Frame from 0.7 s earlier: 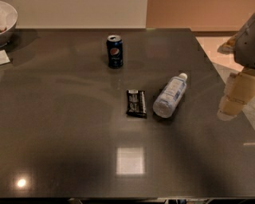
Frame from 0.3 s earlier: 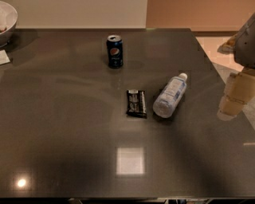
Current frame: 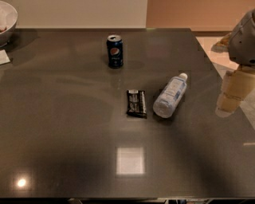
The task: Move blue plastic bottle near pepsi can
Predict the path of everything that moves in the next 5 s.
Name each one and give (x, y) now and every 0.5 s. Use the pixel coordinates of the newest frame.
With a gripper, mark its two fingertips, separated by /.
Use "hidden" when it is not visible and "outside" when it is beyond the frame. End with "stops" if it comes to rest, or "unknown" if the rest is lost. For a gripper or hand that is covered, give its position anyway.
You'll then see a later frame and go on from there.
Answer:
clear plastic bottle with blue label: (170, 96) (170, 96) (170, 96) (170, 96) (170, 96) (170, 96) (168, 94) (161, 85) (150, 74) (141, 67) (138, 66)
robot gripper with tan fingers: (212, 49)/(221, 115) (190, 53)/(213, 111) (173, 57)/(206, 107) (160, 62)/(200, 104) (151, 68)/(196, 100) (150, 75)/(191, 100) (155, 80)/(185, 98) (158, 77)/(175, 90) (149, 67)/(163, 79) (141, 61)/(152, 73) (137, 60)/(148, 72)

